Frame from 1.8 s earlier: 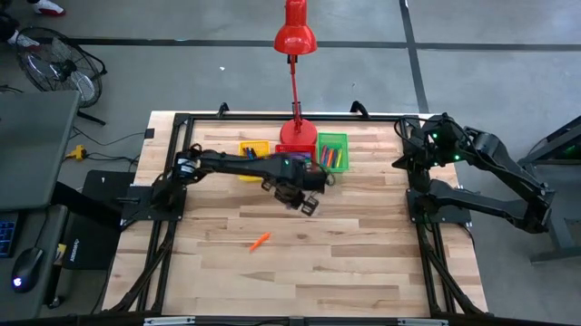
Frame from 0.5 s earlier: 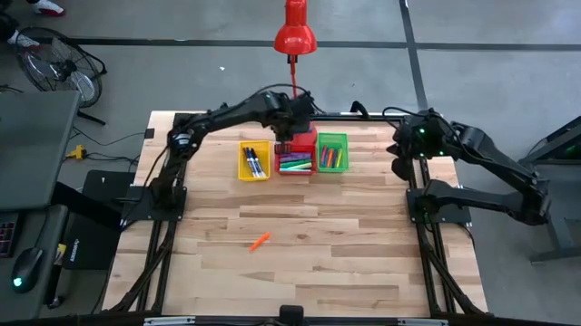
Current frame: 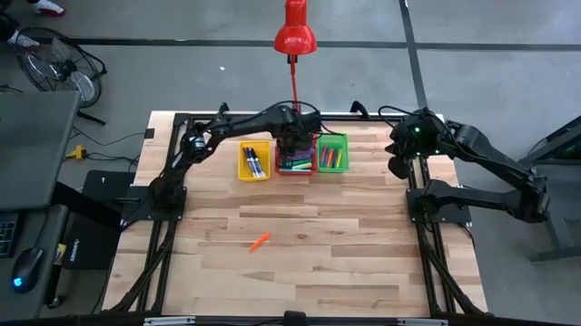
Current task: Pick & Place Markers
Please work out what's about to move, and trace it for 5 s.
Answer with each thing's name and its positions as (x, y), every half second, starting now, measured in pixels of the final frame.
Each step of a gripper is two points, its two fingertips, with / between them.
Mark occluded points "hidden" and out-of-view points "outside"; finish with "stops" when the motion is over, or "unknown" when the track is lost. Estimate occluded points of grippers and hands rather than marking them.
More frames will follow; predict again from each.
robot's left gripper: (288, 147)/(288, 151) (288, 153)/(287, 157) (290, 157)/(290, 161) (288, 157)/(287, 160) (287, 155)/(287, 161) (284, 156)/(284, 162) (285, 158)/(287, 163) (279, 168)/(282, 174) (256, 191)/(262, 195) (250, 230)/(257, 234) (251, 240)/(264, 249)
robot's right gripper: (384, 150)/(384, 150) (384, 150)/(384, 150) (384, 150)/(384, 150) (384, 150)/(384, 150) (384, 150)/(384, 150) (384, 150)/(384, 150) (382, 150)/(382, 150) (382, 153)/(382, 153) (383, 155)/(383, 155) (385, 159)/(385, 159) (388, 165)/(388, 165)

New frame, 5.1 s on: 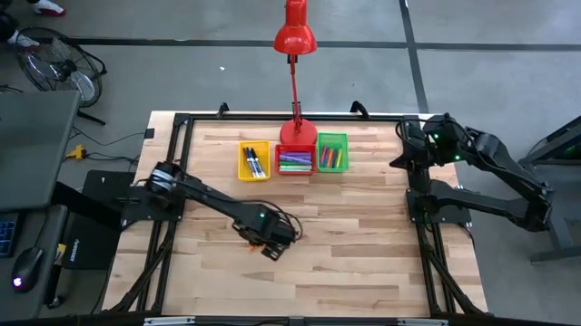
orange marker: (260, 241) (260, 241) (260, 241) (262, 244) (264, 245) (268, 242) (280, 234) (326, 191) (358, 154) (367, 142) (369, 142)
robot's left gripper: (251, 240)/(263, 249) (258, 238)/(267, 248) (259, 242)/(266, 251) (261, 246)/(265, 251) (263, 249)/(265, 251) (264, 247)/(266, 249) (278, 235)/(279, 237) (327, 194)/(328, 196) (357, 152)/(359, 154) (368, 140)/(370, 142) (370, 139)/(372, 142)
robot's right gripper: (389, 166)/(389, 166) (393, 169)/(393, 169) (394, 169)/(394, 169) (394, 170)/(394, 170) (395, 171)/(395, 171) (395, 170)/(395, 170) (394, 170)/(394, 170) (390, 170)/(390, 170) (382, 166)/(381, 160) (370, 156)/(369, 145) (364, 155)/(362, 144)

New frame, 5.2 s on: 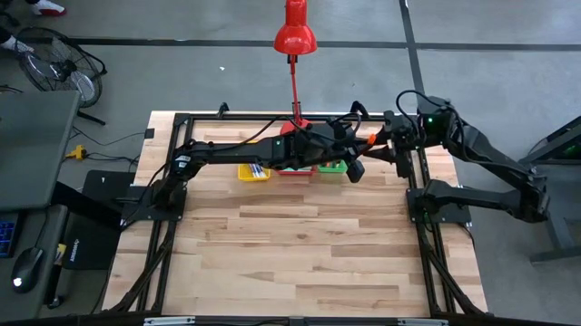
orange marker: (369, 142) (369, 143) (370, 143) (370, 144) (368, 145) (358, 143) (341, 139) (331, 149) (329, 155) stops
robot's left gripper: (370, 139)/(372, 142) (371, 141)/(372, 143) (370, 139)/(373, 145) (349, 120)/(358, 134) (306, 128)/(315, 141) (299, 148)/(308, 159) (264, 147)/(271, 154) (245, 144)/(252, 150) (245, 145)/(252, 151) (245, 145)/(252, 151) (240, 152)/(246, 157)
robot's right gripper: (363, 154)/(361, 145) (360, 152)/(360, 150) (360, 153)/(360, 151) (361, 155)/(361, 153) (361, 154)/(361, 152) (353, 154)/(353, 152) (335, 146)/(335, 145) (325, 151)/(327, 151) (330, 151)/(333, 151) (332, 153)/(334, 153) (336, 144)/(338, 143)

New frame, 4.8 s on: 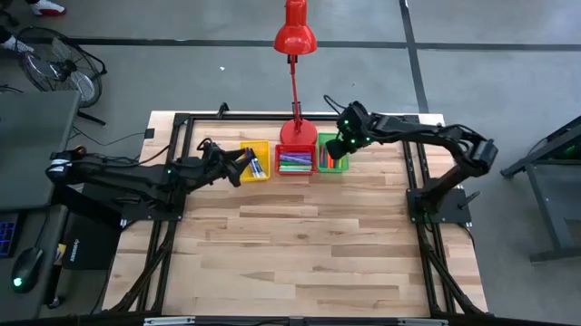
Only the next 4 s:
robot's left gripper: (246, 150)/(253, 156) (232, 153)/(235, 158) (236, 164)/(237, 171) (233, 162)/(233, 166) (230, 163)/(231, 166) (229, 160)/(230, 165) (231, 169)/(232, 174) stops
robot's right gripper: (332, 152)/(334, 151) (348, 140)/(349, 138) (371, 156)/(370, 154) (384, 156)/(384, 154) (379, 166)/(378, 163) (362, 183)/(362, 180) (361, 188)/(361, 185) (361, 195)/(361, 192) (361, 195)/(361, 192)

